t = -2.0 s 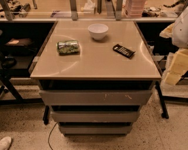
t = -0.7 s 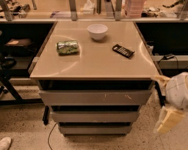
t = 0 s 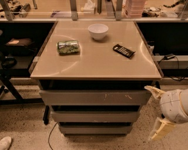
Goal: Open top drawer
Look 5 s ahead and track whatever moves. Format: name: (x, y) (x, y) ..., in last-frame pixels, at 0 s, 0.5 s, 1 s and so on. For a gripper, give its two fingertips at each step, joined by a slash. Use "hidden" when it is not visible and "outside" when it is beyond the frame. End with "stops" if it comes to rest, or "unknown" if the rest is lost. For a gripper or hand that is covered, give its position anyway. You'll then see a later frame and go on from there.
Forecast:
white gripper with yellow fingers: (145, 87)/(149, 140) (143, 88)/(147, 139) (140, 87)/(141, 134) (135, 85)/(134, 128) (130, 83)/(129, 124) (127, 83)/(126, 122) (127, 82)/(126, 119) (128, 83)/(127, 118) (130, 83)/(128, 116) (130, 85)/(128, 113) (130, 90)/(128, 108)

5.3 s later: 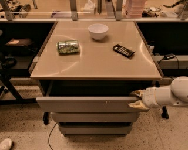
white gripper with yellow fingers: (130, 94)/(128, 105) (129, 95)/(129, 106) (129, 96)/(128, 107) (131, 93)/(136, 125) (135, 106)/(140, 133) (141, 127)/(142, 137) (143, 134)/(144, 139) (138, 114)/(144, 141) (138, 93)/(148, 141) (137, 90)/(146, 138) (130, 89)/(139, 134)

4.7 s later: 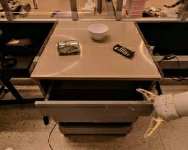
grey drawer: (96, 93) (96, 93) (96, 93) (96, 93) (96, 93) (96, 96) (95, 98) (95, 102) (95, 102) (95, 103) (95, 105)
white gripper with yellow fingers: (136, 90)/(145, 137) (127, 89)/(135, 133) (122, 90)/(130, 132) (122, 91)/(129, 130) (121, 94)/(126, 125) (121, 104)/(124, 119) (122, 108)/(124, 119) (123, 113)/(125, 125) (123, 113)/(125, 125) (123, 115)/(126, 132) (125, 118)/(127, 132)

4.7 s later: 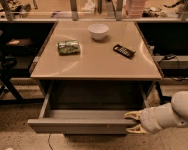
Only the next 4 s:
grey drawer: (95, 104) (95, 106) (95, 107) (95, 108) (95, 108) (95, 110) (95, 113) (95, 114) (95, 114)
white gripper with yellow fingers: (124, 116)/(126, 129) (125, 119)/(127, 133) (126, 121)/(128, 135) (127, 122)/(128, 136) (127, 122)/(130, 137) (130, 126)/(134, 143) (132, 130)/(137, 147) (134, 132)/(137, 148) (133, 132)/(137, 147)

